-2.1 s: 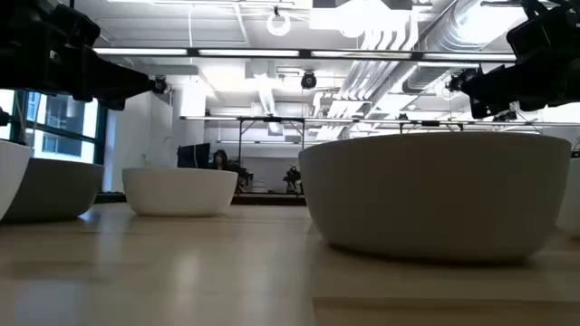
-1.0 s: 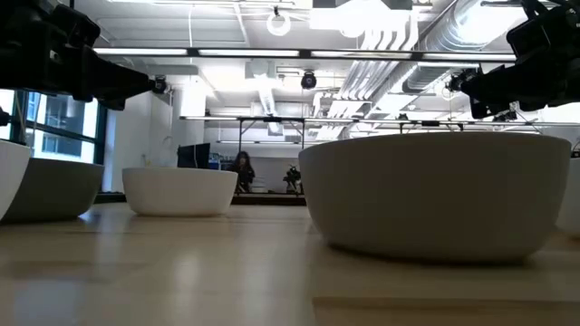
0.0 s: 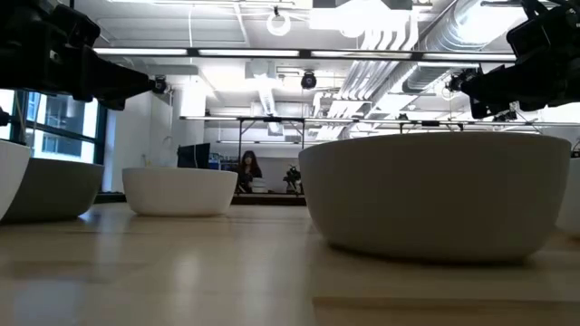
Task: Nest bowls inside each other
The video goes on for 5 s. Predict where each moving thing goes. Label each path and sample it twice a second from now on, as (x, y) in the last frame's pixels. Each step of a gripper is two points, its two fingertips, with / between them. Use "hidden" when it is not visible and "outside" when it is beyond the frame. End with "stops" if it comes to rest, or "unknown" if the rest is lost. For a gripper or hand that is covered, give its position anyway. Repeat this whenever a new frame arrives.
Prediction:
robot's left gripper: (154, 86)/(148, 81) (154, 85)/(148, 81) (154, 85)/(148, 81) (154, 85)/(148, 81) (154, 85)/(148, 81) (154, 84)/(148, 80) (155, 77)/(149, 72) (153, 76)/(146, 68) (153, 72)/(146, 63) (145, 26)/(134, 15) (145, 30)/(135, 18)
robot's right gripper: (469, 86)/(462, 90) (469, 86)/(462, 90) (469, 86)/(462, 90) (469, 86)/(462, 90) (469, 86)/(462, 90) (469, 86)/(462, 90) (469, 86)/(462, 90) (469, 86)/(461, 88) (466, 62)/(459, 68) outside (476, 5)/(468, 11)

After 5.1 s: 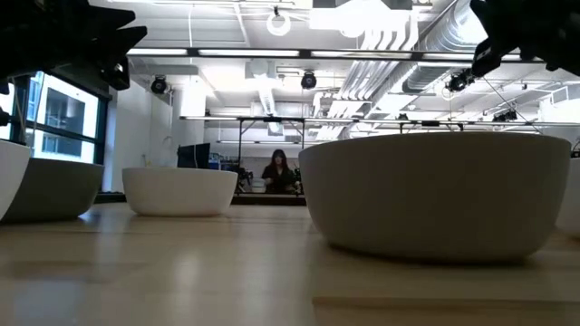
robot's left gripper: (145, 30)/(135, 18) (146, 35)/(136, 24) (146, 35)/(136, 25) (146, 35)/(136, 25) (146, 35)/(136, 24) (146, 39)/(136, 28) (147, 44)/(137, 33) stops
robot's right gripper: outside/(469, 5) (441, 60)/(440, 67) (456, 41)/(460, 45) (477, 70)/(482, 70) (465, 119)/(469, 119) (458, 148)/(462, 148) (453, 167)/(456, 167) (441, 170)/(444, 170) (454, 180)/(457, 180) (447, 180)/(452, 180) (450, 190)/(455, 190)

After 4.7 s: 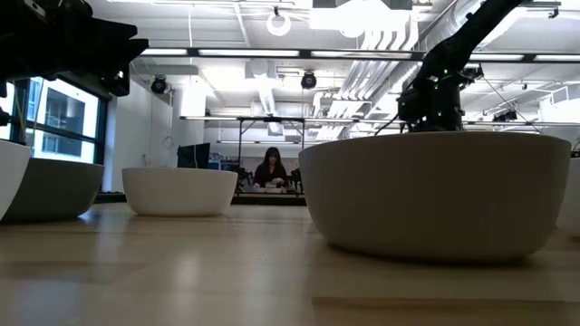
black bowl: hidden hidden hidden hidden hidden (382, 121) (372, 123) (362, 125) hidden hidden hidden
robot's left gripper: (147, 44)/(137, 33) (147, 44)/(137, 34) (147, 44)/(137, 34) (147, 48)/(137, 38) (147, 54)/(138, 44) (147, 54)/(138, 45) (147, 54)/(138, 45) (147, 57)/(137, 47) (147, 67)/(137, 57) stops
robot's right gripper: (449, 182)/(453, 182) (451, 190)/(454, 190) (453, 190)/(453, 190) (444, 175)/(444, 175) (429, 154)/(429, 154) (402, 134)/(402, 134) (383, 126)/(383, 126) (380, 152)/(380, 152) (375, 170)/(375, 170) (372, 171)/(373, 172) (383, 168)/(386, 171)

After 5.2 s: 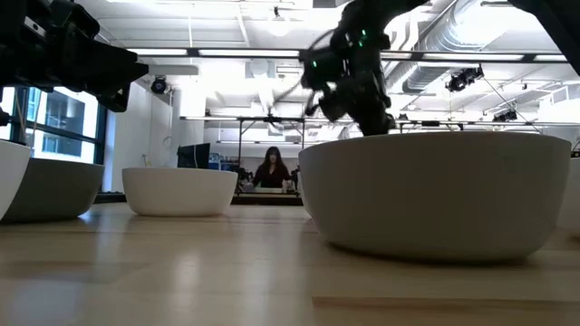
white bowl: (179, 192) (179, 192) (179, 192) (179, 192) (179, 192) (182, 192) (188, 192) (209, 177) (251, 138) (307, 98) (347, 123)
robot's left gripper: (147, 69)/(137, 60) (160, 93)/(157, 88) (163, 114)/(165, 110) (194, 145)/(196, 144) (213, 164)/(211, 166) (199, 181)/(197, 183) (199, 181)/(199, 181) (205, 172)/(205, 172) (240, 123)/(240, 123) (290, 99)/(290, 99) (332, 139)/(332, 139)
robot's right gripper: (372, 151)/(375, 156) (309, 52)/(309, 59) outside outside outside outside outside outside outside outside outside

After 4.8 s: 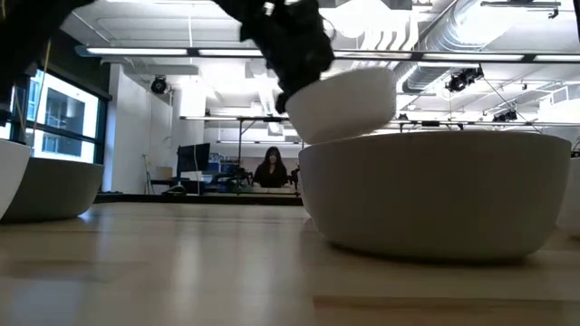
black bowl: hidden hidden (349, 180) (335, 179) (334, 179) (334, 178) (337, 179) (341, 180) stops
white bowl: (343, 105) (353, 149) (351, 151) (336, 161) (335, 161) (335, 158) (338, 160) (342, 165) stops
white bowl: (353, 195) (353, 195) (349, 195) (334, 195) (334, 195) (334, 195) (337, 195) (341, 195) stops
robot's left gripper: (325, 119)/(325, 119) (334, 154)/(334, 154) (331, 156)/(331, 156) (321, 161)/(321, 161) (320, 161)/(320, 161) (321, 173)/(321, 173) (323, 171)/(323, 171) (330, 168)/(330, 168) (330, 163)/(332, 160) (270, 115)/(271, 109) (191, 119)/(183, 110)

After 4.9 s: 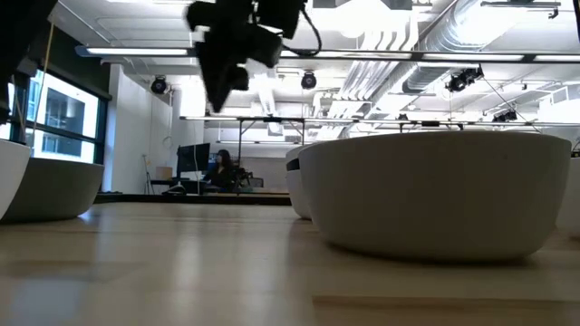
gray bowl: (33, 190) (33, 190) (33, 190) (33, 190) (49, 190) (115, 164) (214, 112) (287, 96) (322, 107) (333, 114) (343, 120)
robot's left gripper: (212, 112)/(206, 104) (139, 139)/(127, 135) (100, 151)/(87, 149) (87, 174)/(74, 172) (88, 177)/(87, 177) (132, 165)/(132, 165) (204, 107)/(204, 107) (280, 106)/(280, 106) (313, 114)/(313, 114) (317, 126)/(317, 126) (325, 125)/(325, 125)

